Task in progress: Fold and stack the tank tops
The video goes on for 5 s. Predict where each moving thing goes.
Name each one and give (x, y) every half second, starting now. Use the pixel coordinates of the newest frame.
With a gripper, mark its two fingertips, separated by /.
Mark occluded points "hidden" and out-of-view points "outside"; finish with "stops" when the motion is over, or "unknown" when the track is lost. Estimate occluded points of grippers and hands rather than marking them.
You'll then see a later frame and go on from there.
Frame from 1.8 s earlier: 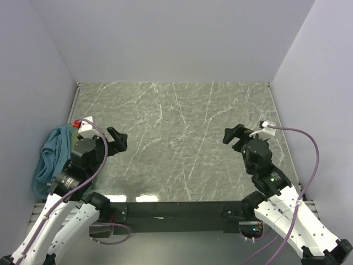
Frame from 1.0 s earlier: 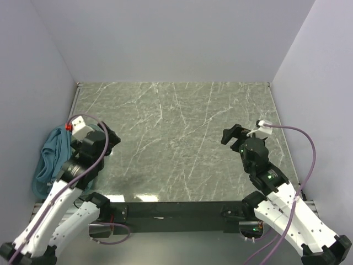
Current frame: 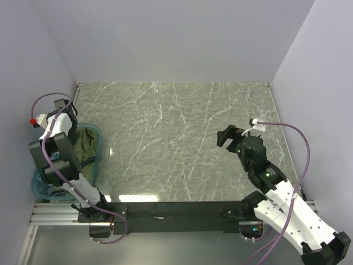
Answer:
teal tank top: (55, 156) (64, 147) (95, 130) (152, 119) (178, 141) (178, 141) (181, 140) (183, 139) (183, 140) (183, 140) (185, 137)
robot's left gripper: (62, 150)/(68, 137) (64, 135)/(64, 135) (87, 97)/(87, 97) (147, 97)/(149, 96) (143, 127)/(151, 124) (142, 150)/(153, 146) (153, 145)/(153, 145) (149, 145)/(149, 145) (145, 150)/(145, 150) (144, 149)/(144, 149) (148, 146)/(149, 146)
robot's right gripper: (219, 132)/(236, 136) (218, 133)/(235, 136) (216, 133)/(233, 135) (217, 128)/(234, 131) (201, 147)/(214, 149) (196, 156)/(207, 159) (203, 149)/(203, 149) (230, 96)/(237, 101) (207, 147)/(212, 149) (194, 158)/(200, 159) (210, 134)/(210, 134)

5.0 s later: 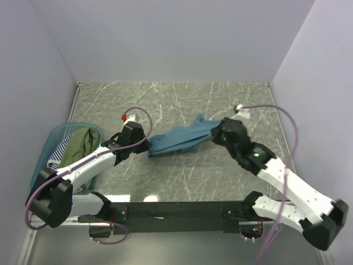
teal tank top: (185, 137) (197, 145) (197, 145) (196, 143) (189, 133) (182, 123) (176, 101) (178, 93) (179, 142) (180, 160) (180, 160)
robot's left gripper: (149, 145)/(150, 145) (154, 152)/(159, 151) (167, 174)/(175, 172) (175, 172)/(179, 170) (164, 142)/(164, 142) (130, 100)/(130, 100) (142, 57)/(142, 57) (134, 69)/(134, 69) (145, 173)/(150, 169) (137, 141)/(142, 138) (135, 145)/(138, 143)
robot's right gripper: (212, 130)/(212, 130) (234, 134)/(234, 134) (233, 137)/(233, 137) (235, 136)/(235, 136) (237, 125)/(237, 125) (264, 95)/(264, 95) (217, 60)/(217, 60) (223, 69)/(223, 69) (219, 158)/(230, 162) (196, 165)/(203, 166) (145, 186)/(151, 184)

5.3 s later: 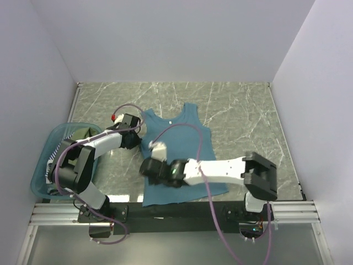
teal tank top: (180, 160) (180, 160) (180, 160) (180, 156) (181, 150) stops
robot's left gripper: (135, 145)/(138, 143) (140, 138)/(140, 138) (141, 133)/(141, 133) (143, 115)/(143, 115) (140, 106)/(141, 104) (135, 117)/(138, 114) (136, 134)/(139, 131) (135, 132)/(138, 130) (135, 133)/(140, 130) (138, 135)/(142, 133) (140, 137)/(144, 135)
robot's right gripper: (150, 176)/(157, 175) (185, 135)/(196, 136) (186, 127)/(196, 128) (183, 110)/(193, 112) (191, 99)/(202, 102) (170, 121)/(180, 121) (146, 183)/(152, 180) (143, 191)/(149, 189) (148, 189)/(148, 189) (149, 182)/(149, 182) (150, 184)/(150, 184)

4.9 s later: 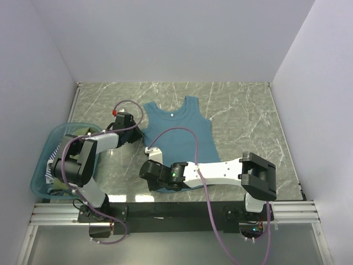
robot's left gripper: (140, 137)/(144, 135) (142, 135)/(143, 134) (137, 134)/(137, 134) (152, 124)/(152, 124) (167, 125)/(167, 125) (171, 127)/(171, 127) (171, 128)/(173, 128) (158, 113)/(162, 110) (135, 115)/(135, 115) (144, 111)/(144, 110) (153, 104)/(153, 104)
robot's right gripper: (150, 184)/(150, 184) (152, 185)/(152, 185) (150, 186)/(150, 186) (166, 180)/(166, 180) (180, 181)/(180, 181) (185, 183)/(185, 183) (188, 184)/(188, 184) (183, 178)/(190, 178) (168, 182)/(173, 180) (164, 186)/(168, 184) (166, 187)/(169, 186)

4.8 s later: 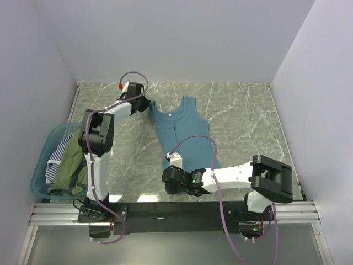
teal tank top: (188, 147) (188, 147) (181, 145) (178, 144) stops
robot's left gripper: (149, 105)/(150, 105) (156, 105)/(156, 104) (157, 100)/(157, 100) (150, 92)/(156, 88) (157, 87)/(162, 84) (185, 150)/(189, 150) (196, 170)/(201, 170) (202, 182)/(208, 184) (201, 188)/(205, 190) (197, 187)/(197, 188) (182, 180)/(183, 180)
robot's right gripper: (166, 187)/(169, 186) (165, 188)/(169, 187) (153, 185)/(156, 184) (141, 178)/(149, 176) (185, 132)/(194, 134) (203, 122)/(211, 124) (206, 129)/(206, 129) (212, 136)/(212, 136) (212, 136)/(212, 136) (214, 135)/(214, 135) (201, 124)/(201, 124)

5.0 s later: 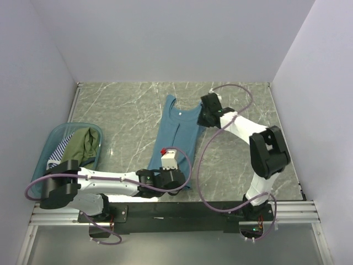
teal tank top: (178, 143) (176, 144) (176, 144) (175, 145) (175, 145) (175, 145) (175, 145) (175, 145) (176, 146) (178, 155) (179, 144)
robot's left gripper: (182, 180)/(182, 180) (167, 180)/(167, 180) (164, 183)/(164, 183) (163, 184)/(163, 184) (161, 181)/(167, 180) (141, 174)/(152, 169) (139, 180)/(149, 176) (142, 179)/(149, 176) (148, 179)/(148, 179) (155, 191)/(155, 191) (157, 166)/(157, 166)
robot's right gripper: (199, 123)/(199, 123) (185, 127)/(185, 127) (182, 126)/(182, 126) (179, 126)/(180, 126) (176, 124)/(182, 124) (182, 153)/(189, 154) (175, 182)/(183, 183) (175, 188)/(183, 189) (178, 190)/(178, 190) (193, 201)/(193, 201) (194, 178)/(194, 178)

